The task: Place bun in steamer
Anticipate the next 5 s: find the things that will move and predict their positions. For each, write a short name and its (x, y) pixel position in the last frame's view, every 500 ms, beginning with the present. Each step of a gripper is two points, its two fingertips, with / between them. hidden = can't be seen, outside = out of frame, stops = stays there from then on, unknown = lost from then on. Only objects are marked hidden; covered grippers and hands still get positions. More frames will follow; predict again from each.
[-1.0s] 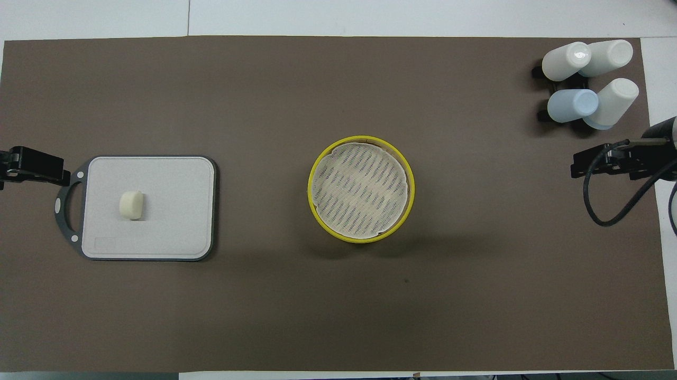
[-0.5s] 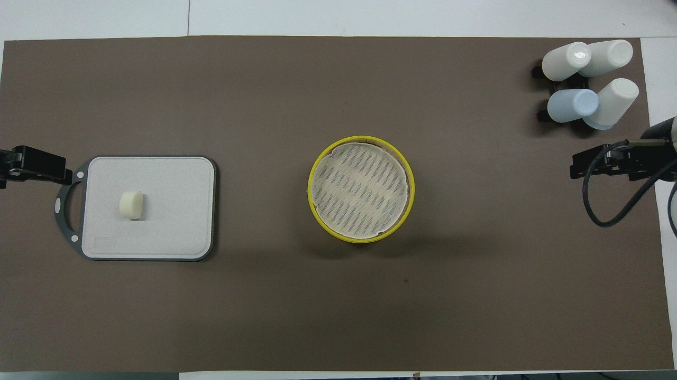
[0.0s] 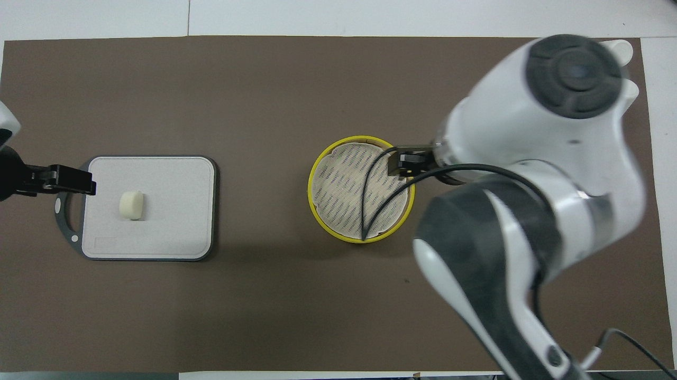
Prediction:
small white bun: (131, 205) (131, 205) (131, 205) (131, 205) (153, 170) (273, 164) hidden hidden (350, 190) hidden hidden
yellow-rimmed woven steamer lid: (361, 189) (361, 189) (361, 189) (364, 189) (473, 163) (574, 139) (589, 137) (575, 140) (489, 153) (390, 181) (367, 188)
robot's left gripper: (87, 186)/(32, 189) (135, 209)/(95, 209) (155, 203)/(119, 202) (142, 201)/(128, 200) (139, 164)/(123, 166) (313, 156)/(297, 162) (357, 185)/(343, 190) (363, 178)/(329, 191) (223, 162)/(176, 177) (87, 182)/(32, 187) (65, 186)/(5, 188)
robot's right gripper: (461, 176)/(408, 174) (345, 185)/(302, 183) (336, 198)/(299, 197) (316, 198)/(311, 198) (399, 169)/(394, 170) (516, 156)/(511, 158) (535, 162)/(530, 163) (533, 164)/(528, 165) (426, 158)/(421, 159) (325, 193)/(321, 193) (319, 189)/(315, 189)

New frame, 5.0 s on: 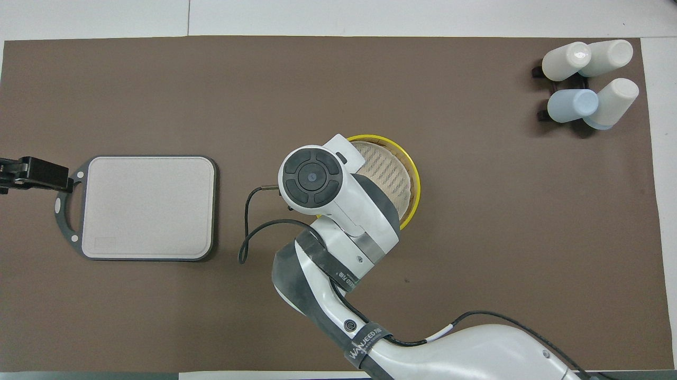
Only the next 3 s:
robot's left gripper: (65, 185)/(5, 188) (68, 179)/(9, 182) (68, 174)/(10, 178) (68, 171)/(10, 174) stops
robot's right gripper: (318, 190)/(314, 190) (314, 192)/(310, 192) (317, 189)/(305, 189) (339, 187)/(297, 186) (496, 162)/(443, 156) (614, 194)/(551, 187) (631, 177)/(571, 173)

